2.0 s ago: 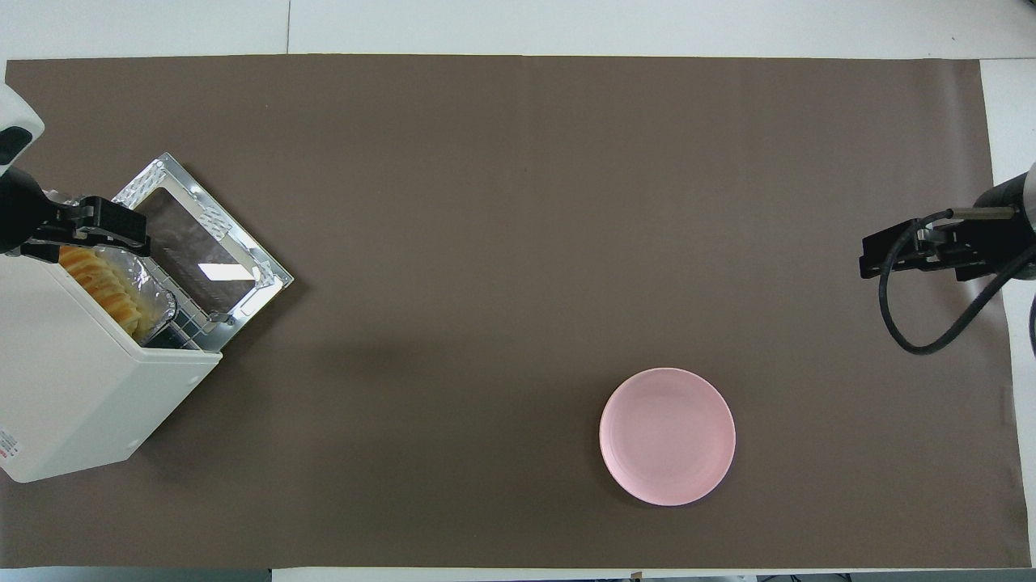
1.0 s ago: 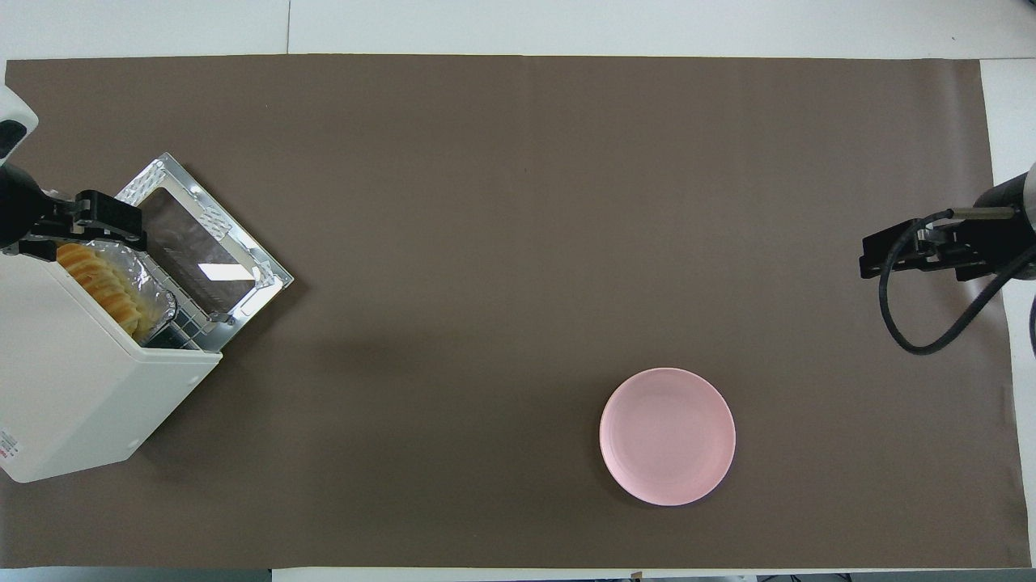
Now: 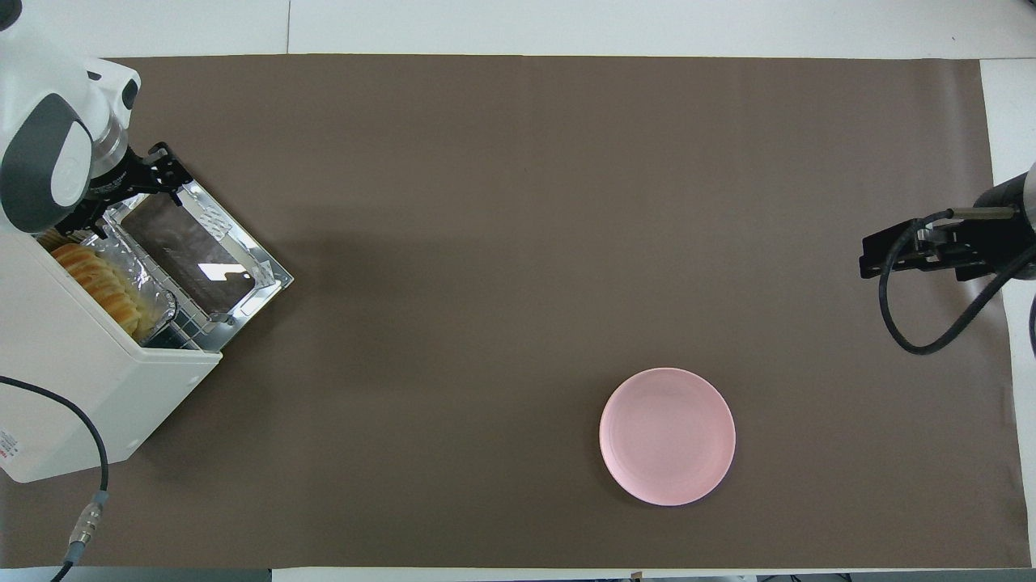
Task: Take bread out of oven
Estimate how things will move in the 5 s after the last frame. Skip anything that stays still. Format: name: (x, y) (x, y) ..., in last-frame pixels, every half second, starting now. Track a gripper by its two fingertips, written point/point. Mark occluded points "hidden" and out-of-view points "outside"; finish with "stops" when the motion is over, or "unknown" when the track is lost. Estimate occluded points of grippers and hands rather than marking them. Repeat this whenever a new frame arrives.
foil tray: (100, 276) (100, 276) (100, 276) (112, 272) (142, 247) (325, 232) (444, 283) (459, 293) (465, 301) stops
golden bread roll: (99, 288) (99, 288) (99, 288) (107, 279) (138, 247) (317, 231) (435, 278) (450, 290) (455, 297) stops
robot's left gripper: (168, 197)/(98, 228) (171, 221)/(105, 253) (176, 230)/(115, 261) (164, 251)/(147, 260) (188, 215)/(187, 216) (365, 223)/(364, 223) (490, 284)/(488, 284) (501, 297)/(500, 297) (512, 293)/(482, 293) (422, 220)/(355, 232) (201, 219)/(115, 242)
robot's right gripper: (957, 270)/(868, 267) (957, 270)/(868, 267) (957, 270)/(868, 267) (957, 270)/(868, 267) (957, 270)/(868, 267) (957, 270)/(868, 267) (957, 270)/(868, 267) (957, 270)/(868, 267) (965, 270)/(875, 266) (902, 251)/(820, 253) (675, 242)/(609, 250)

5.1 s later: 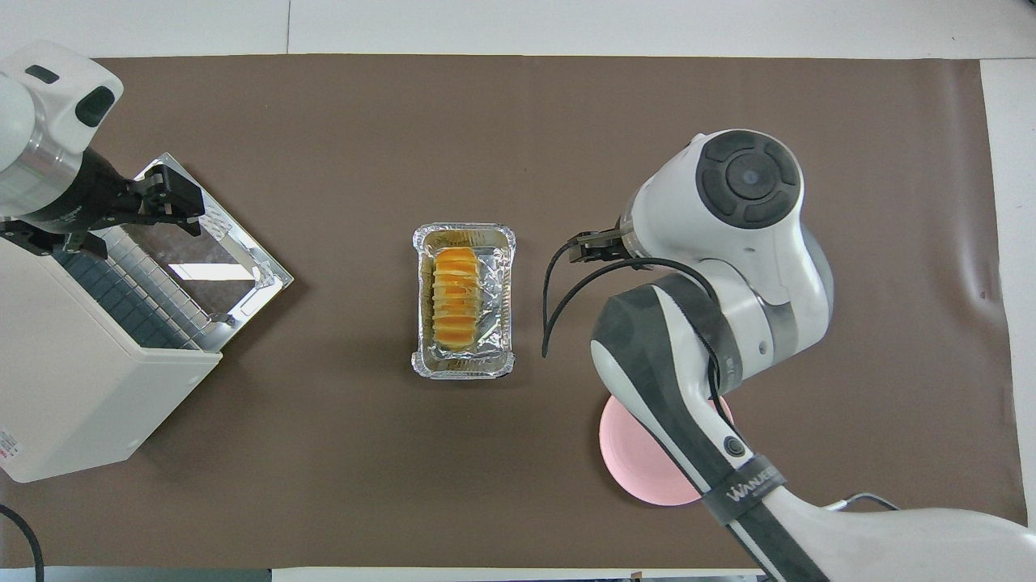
foil tray: (465, 301) (465, 301) (465, 301) (470, 290) (476, 273) (660, 234) (704, 268) (675, 279) stops
golden bread roll: (455, 297) (455, 297) (457, 297) (464, 287) (471, 268) (641, 233) (683, 267) (656, 276) stops
robot's left gripper: (190, 225)/(103, 247) (129, 243)/(39, 262) (123, 267)/(30, 284) (124, 290)/(28, 305) (130, 289)/(36, 304) (135, 290)/(42, 304) (134, 290)/(41, 304) (131, 287)/(38, 302) stops
robot's right gripper: (656, 245)/(590, 253) (551, 278)/(492, 274) (526, 314)/(474, 306) (512, 316)/(495, 313) (516, 291)/(515, 291) (697, 250)/(696, 250) (735, 283)/(735, 283) (706, 293)/(703, 292) (729, 265)/(689, 262) (699, 263)/(646, 260) (679, 269)/(641, 266)

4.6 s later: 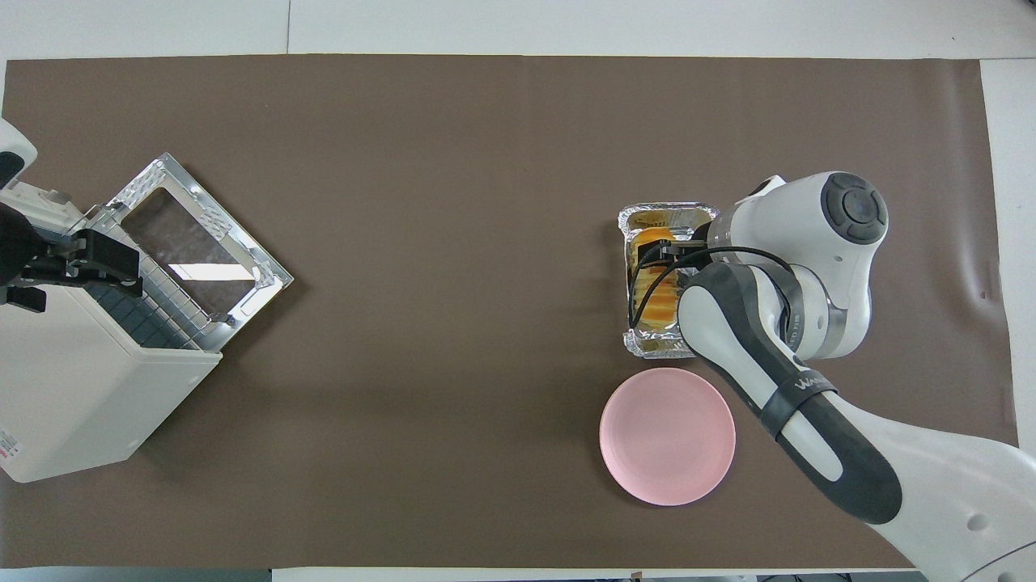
golden bread roll: (654, 276) (656, 275) (661, 276) (685, 307) (668, 407) (660, 424) stops
robot's right gripper: (696, 265)/(643, 262) (674, 269)/(645, 267) (667, 260)/(661, 260) (691, 291)/(685, 290) (668, 395)/(662, 395) (664, 420)/(659, 420) (692, 395)/(644, 394) (833, 293)/(757, 288) (941, 244)/(855, 248) (954, 258)/(867, 261) (977, 257)/(887, 258)

